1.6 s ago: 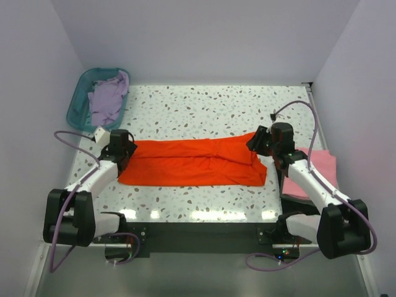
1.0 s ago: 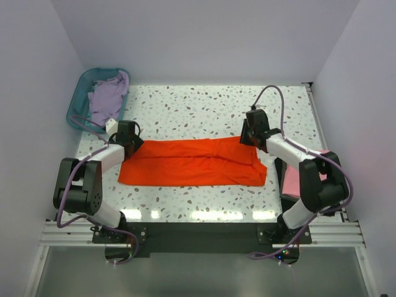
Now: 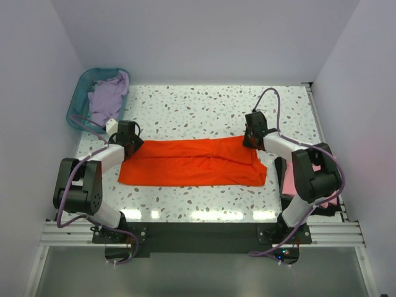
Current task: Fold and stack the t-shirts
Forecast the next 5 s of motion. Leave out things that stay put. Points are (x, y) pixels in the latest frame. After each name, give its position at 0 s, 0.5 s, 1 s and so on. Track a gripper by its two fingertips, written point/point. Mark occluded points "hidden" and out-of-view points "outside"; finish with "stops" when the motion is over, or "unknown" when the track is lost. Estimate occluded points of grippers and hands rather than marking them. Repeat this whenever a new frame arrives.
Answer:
robot's right gripper: (247, 144)/(248, 144) (242, 145)/(242, 145) (240, 163)/(240, 163) (242, 176)/(242, 176) (237, 168)/(247, 170) (224, 151)/(233, 153) (219, 155)/(220, 155) (212, 168)/(212, 168) (215, 159)/(221, 159) (222, 155)/(224, 155) (219, 169)/(221, 169)

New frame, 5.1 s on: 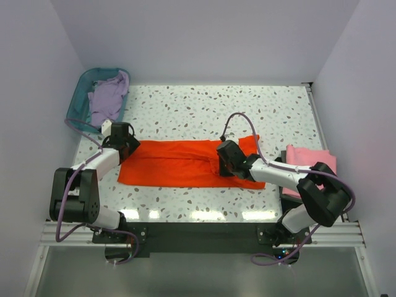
orange t-shirt: (194, 163) (195, 163) (195, 163) (195, 163) (195, 163) (195, 163) (195, 162) (196, 157) (201, 144) (206, 150) (205, 150)
robot's left gripper: (129, 150)/(136, 143) (129, 150)/(136, 143) (131, 149)/(138, 142) (131, 150)/(137, 144) (126, 153)/(132, 147) (133, 153)/(137, 149) (129, 163)/(133, 159) (134, 165)/(137, 163) (172, 179)/(175, 177) (180, 176)/(191, 175) (188, 180)/(194, 182)
robot's right gripper: (219, 171)/(221, 171) (215, 176)/(218, 176) (206, 147)/(208, 147) (202, 153)/(204, 153) (205, 161)/(206, 161) (207, 153)/(216, 153) (230, 162)/(241, 164) (229, 146)/(240, 149) (218, 114)/(229, 113) (214, 112)/(231, 108) (222, 113)/(235, 114)

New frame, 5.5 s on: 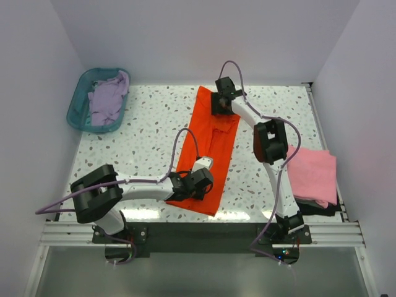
orange t-shirt: (207, 151) (210, 152) (210, 152) (210, 152) (210, 152) (210, 152) (211, 156) (211, 156) (211, 147) (211, 141) (211, 138)
robot's left gripper: (198, 191)/(204, 193) (202, 191)/(212, 193) (179, 182)/(188, 182) (171, 203)/(180, 203) (174, 203)/(181, 203) (176, 204)/(181, 203) (181, 216)/(181, 216) (186, 199)/(186, 199) (186, 171)/(186, 171) (190, 154)/(190, 154) (192, 142)/(192, 142)
robot's right gripper: (215, 114)/(228, 113) (213, 113)/(230, 110) (203, 144)/(222, 143) (228, 199)/(242, 202) (222, 205)/(232, 210) (220, 211)/(225, 213) (231, 218)/(231, 218) (238, 204)/(238, 204) (234, 175)/(234, 175) (229, 155)/(229, 155) (231, 145)/(231, 145)

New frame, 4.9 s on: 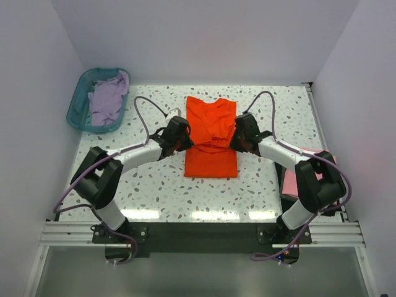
orange t-shirt: (211, 138) (211, 137) (211, 137) (211, 137) (212, 136) (204, 145) (197, 158) stops
robot's left gripper: (192, 143)/(192, 143) (188, 137)/(193, 135) (187, 133)/(191, 132) (205, 138)/(206, 138) (200, 134)/(201, 134) (185, 148)/(186, 147) (175, 157)/(176, 156) (175, 156)/(176, 156) (167, 147)/(177, 144) (161, 184)/(170, 181) (167, 199)/(175, 196)
robot's right gripper: (231, 146)/(231, 146) (228, 138)/(231, 139) (225, 135)/(231, 136) (216, 139)/(218, 139) (221, 136)/(223, 137) (208, 148)/(209, 148) (204, 161)/(206, 161) (219, 157)/(220, 158) (223, 156)/(229, 159) (226, 192)/(234, 194) (222, 198)/(229, 200)

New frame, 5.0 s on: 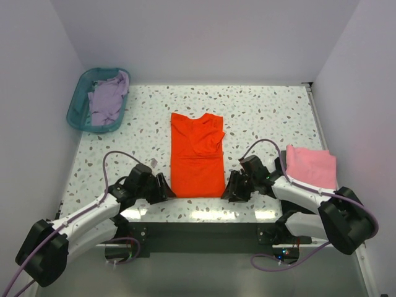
orange t-shirt: (197, 157) (197, 157) (197, 157) (198, 158) (199, 165) (199, 153) (199, 147) (198, 140) stops
robot's left gripper: (168, 199)/(175, 196) (170, 198)/(175, 196) (173, 196)/(176, 195) (175, 200)/(175, 200) (176, 200)/(176, 200) (178, 163)/(178, 163) (177, 132)/(177, 132) (172, 120)/(178, 117) (174, 107)/(179, 105) (180, 115)/(184, 115) (175, 121)/(175, 121)
robot's right gripper: (222, 198)/(229, 200) (221, 196)/(226, 199) (221, 194)/(224, 196) (225, 198)/(225, 198) (229, 197)/(229, 197) (225, 169)/(225, 169) (222, 131)/(222, 131) (217, 116)/(228, 120) (218, 117)/(230, 120) (208, 117)/(218, 119) (207, 121)/(219, 122)

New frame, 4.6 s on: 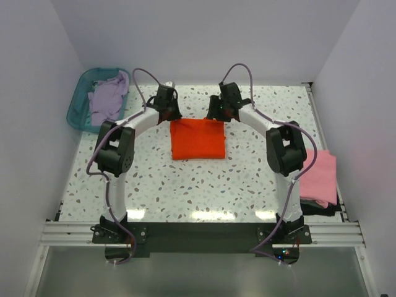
orange t-shirt: (197, 139) (196, 139) (194, 140) (196, 140) (213, 139) (244, 133) (282, 130) (304, 128) (317, 130) (320, 148) (312, 176)
robot's left gripper: (179, 116)/(181, 116) (175, 121)/(175, 121) (174, 121)/(174, 121) (175, 121)/(175, 121) (170, 92)/(176, 91) (170, 110)/(175, 109) (177, 118)/(182, 118) (179, 126)/(184, 125) (180, 126)/(185, 126) (185, 135)/(189, 135) (184, 140)/(189, 140)
robot's right gripper: (207, 118)/(217, 119) (209, 122)/(222, 123) (213, 133)/(227, 135) (210, 141)/(210, 141) (231, 142)/(231, 142) (263, 135)/(263, 135) (295, 127)/(295, 127) (313, 119)/(313, 120) (325, 116)/(325, 116) (321, 144)/(338, 162) (308, 153)/(328, 173)

